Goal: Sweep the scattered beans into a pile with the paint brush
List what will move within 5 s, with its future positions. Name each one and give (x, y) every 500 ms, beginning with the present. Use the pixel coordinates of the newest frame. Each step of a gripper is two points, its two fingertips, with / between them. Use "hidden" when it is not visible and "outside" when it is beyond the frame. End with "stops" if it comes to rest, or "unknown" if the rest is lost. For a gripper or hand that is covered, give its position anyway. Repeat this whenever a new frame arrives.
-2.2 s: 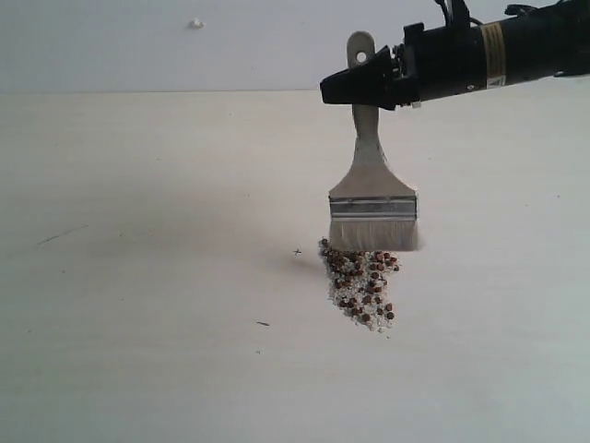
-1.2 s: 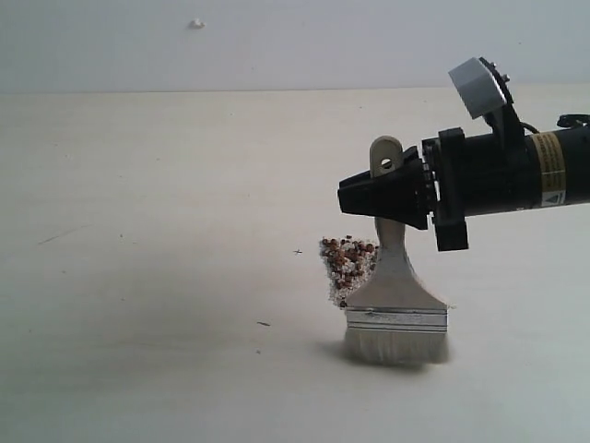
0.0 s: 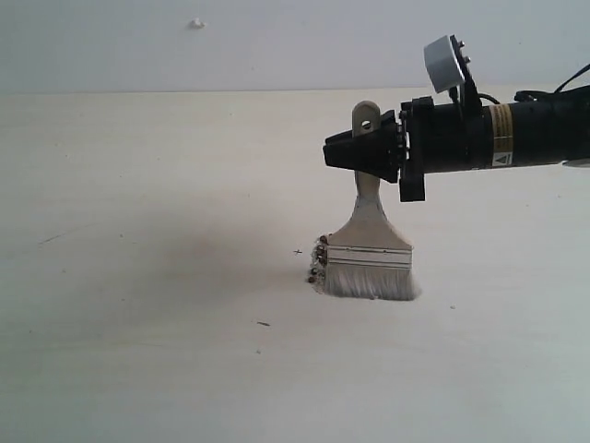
wooden paint brush: (368, 221) (367, 183) (354, 173) (340, 214) (348, 227) (367, 205) (404, 176) (465, 197) (452, 213) (440, 210) (451, 191)
robot's right gripper: (322, 155)/(324, 150) (326, 92)/(328, 89) (371, 80)/(376, 81) (343, 117)/(349, 117) (351, 139)/(358, 139) (364, 115)/(371, 116) (439, 84)/(448, 85) (479, 104)/(488, 104) (453, 127)/(461, 128) (445, 127)/(454, 127) (468, 86)/(477, 86)

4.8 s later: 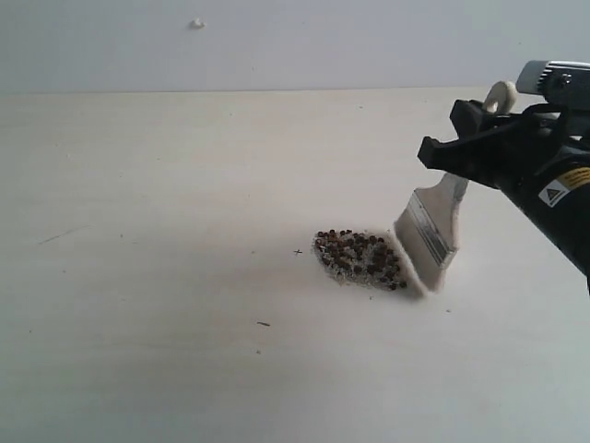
wooden paint brush: (446, 198) (459, 181) (539, 196) (520, 238) (483, 276) (475, 280) (467, 285) stops
robot's right gripper: (454, 107)/(463, 107) (446, 86)/(456, 85) (489, 102)/(497, 101) (457, 147)/(463, 148) (419, 203)/(425, 205) (424, 192)/(433, 195) (463, 168)/(470, 169) (582, 134)/(583, 134) outside outside outside

